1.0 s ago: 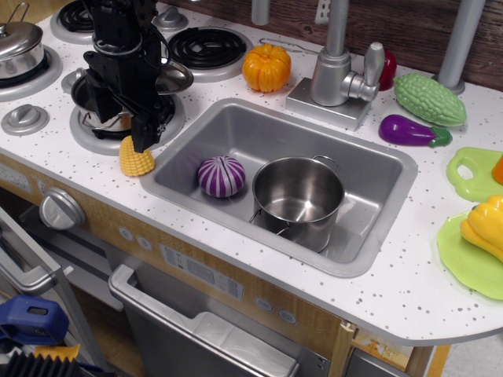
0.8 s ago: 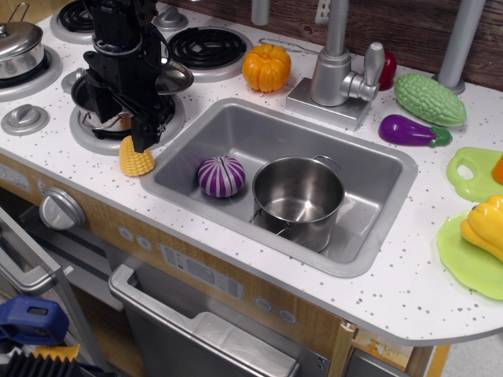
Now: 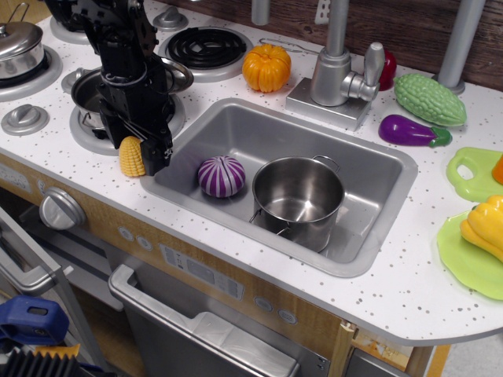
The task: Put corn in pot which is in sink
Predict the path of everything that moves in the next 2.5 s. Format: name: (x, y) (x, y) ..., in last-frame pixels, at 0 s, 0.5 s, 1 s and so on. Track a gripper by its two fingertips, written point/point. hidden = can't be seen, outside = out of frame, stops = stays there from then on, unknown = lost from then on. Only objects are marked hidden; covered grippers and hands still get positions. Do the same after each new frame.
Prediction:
yellow toy corn: (136, 157) (139, 160) (155, 146) (228, 142) (294, 174) (309, 214)
black robot gripper: (119, 147)/(152, 174) (123, 153)/(148, 173) (141, 138)/(166, 156) (211, 135)/(243, 152) (277, 168)/(309, 183) (286, 176)/(335, 196)

